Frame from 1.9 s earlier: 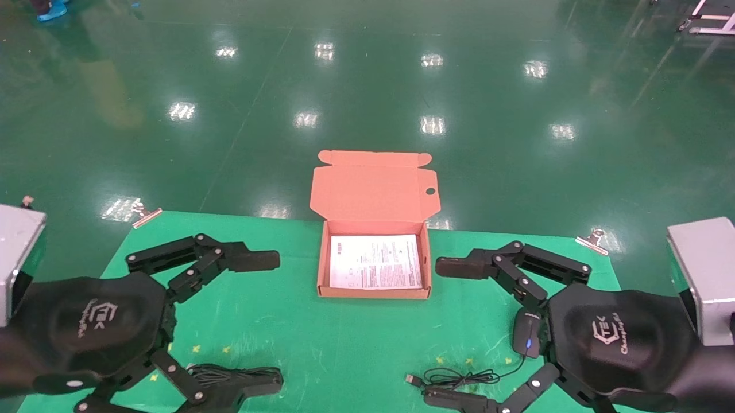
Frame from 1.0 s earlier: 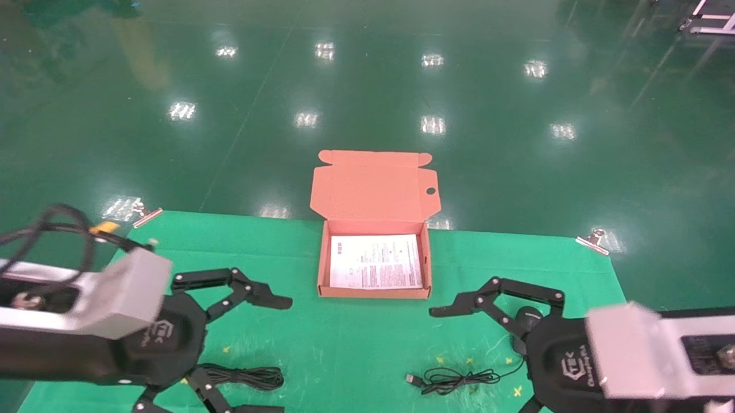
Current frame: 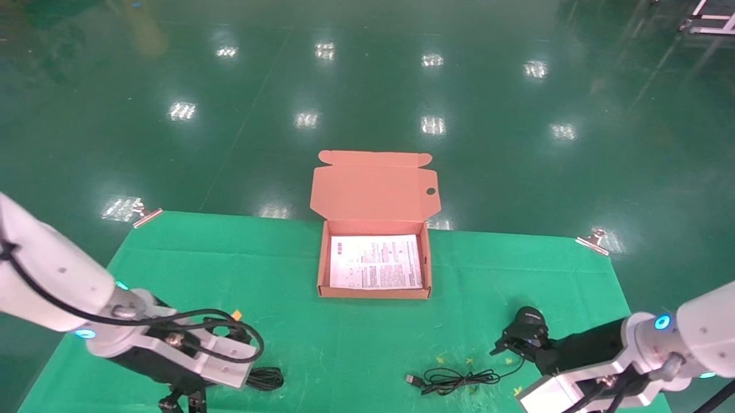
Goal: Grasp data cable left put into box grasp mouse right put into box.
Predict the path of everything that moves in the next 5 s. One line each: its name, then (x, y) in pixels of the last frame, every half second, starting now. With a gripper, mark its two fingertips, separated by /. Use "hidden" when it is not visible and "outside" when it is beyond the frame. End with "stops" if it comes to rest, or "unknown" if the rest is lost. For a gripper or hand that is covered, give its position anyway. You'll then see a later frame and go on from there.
black coiled data cable: (233, 376) (233, 376) (233, 376) (233, 376) (233, 376) (235, 373) (238, 369) (233, 265) (274, 154) (250, 148) (216, 158)
black wired mouse: (527, 332) (527, 332) (527, 332) (527, 332) (527, 332) (527, 332) (527, 332) (526, 287) (419, 167) (404, 173) (390, 203)
robot's left gripper: outside/(246, 365) (219, 409)/(235, 359) (220, 399)/(228, 352) (216, 399)/(223, 354) (218, 395)/(224, 356) (222, 386)/(225, 365) (222, 374)/(223, 366) (227, 272)/(227, 266) (256, 165)/(255, 160) (243, 141)/(243, 136) (186, 171)/(185, 166)
robot's right gripper: outside/(497, 366) outside/(489, 371) outside/(479, 366) (492, 405)/(479, 359) (489, 401)/(478, 363) (484, 391)/(479, 373) (487, 373)/(486, 368) (496, 247)/(496, 244) (420, 121)/(421, 117) (388, 102)/(388, 98) (372, 159)/(372, 155)

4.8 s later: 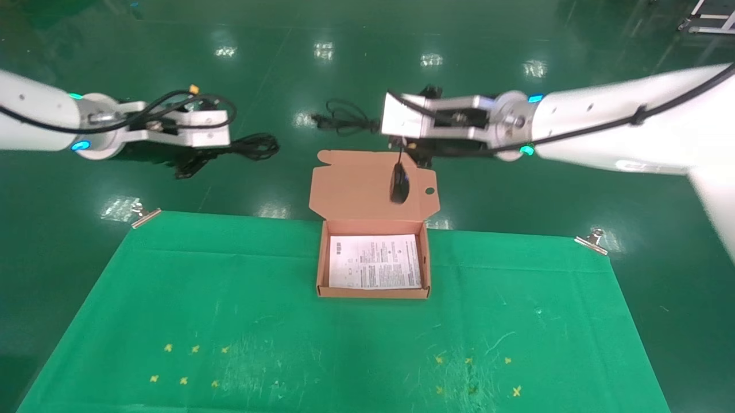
black coiled data cable: (231, 149) (187, 176) (189, 177) (199, 184) (279, 215) (315, 230) (336, 240) (357, 250) stops
black wired mouse: (399, 184) (373, 243) (360, 262) (365, 271) (372, 276) stops
robot's left gripper: (206, 161)/(205, 155) (165, 182)/(164, 177) (162, 184)/(162, 179) (177, 192)/(177, 186) (264, 221)/(264, 216) (338, 247)/(338, 242) (349, 253)/(350, 248) (354, 231)/(355, 218) (351, 158)/(348, 127) (344, 211)/(330, 172) (345, 248)/(326, 207)
robot's right gripper: (380, 138)/(380, 134) (351, 192)/(351, 188) (363, 221)/(364, 218) (377, 231)/(378, 227) (422, 216)/(426, 202) (473, 213)/(484, 181) (485, 218)/(498, 175) (480, 196)/(495, 151) (476, 151)/(492, 103) (451, 210)/(469, 166) (427, 256)/(446, 211)

